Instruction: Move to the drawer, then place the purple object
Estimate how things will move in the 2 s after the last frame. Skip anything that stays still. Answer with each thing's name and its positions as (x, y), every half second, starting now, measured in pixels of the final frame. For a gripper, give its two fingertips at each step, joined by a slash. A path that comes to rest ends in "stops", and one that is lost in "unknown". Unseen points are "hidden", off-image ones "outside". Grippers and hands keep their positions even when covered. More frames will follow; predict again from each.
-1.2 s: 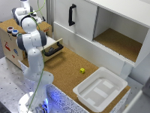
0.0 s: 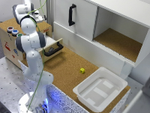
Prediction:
small purple object: hidden hidden (44, 39) (45, 41) (46, 43)
gripper: (34, 26)/(32, 27) (41, 31)/(38, 31) (47, 36)/(44, 37) (47, 38)/(45, 39) (47, 39)/(45, 40)

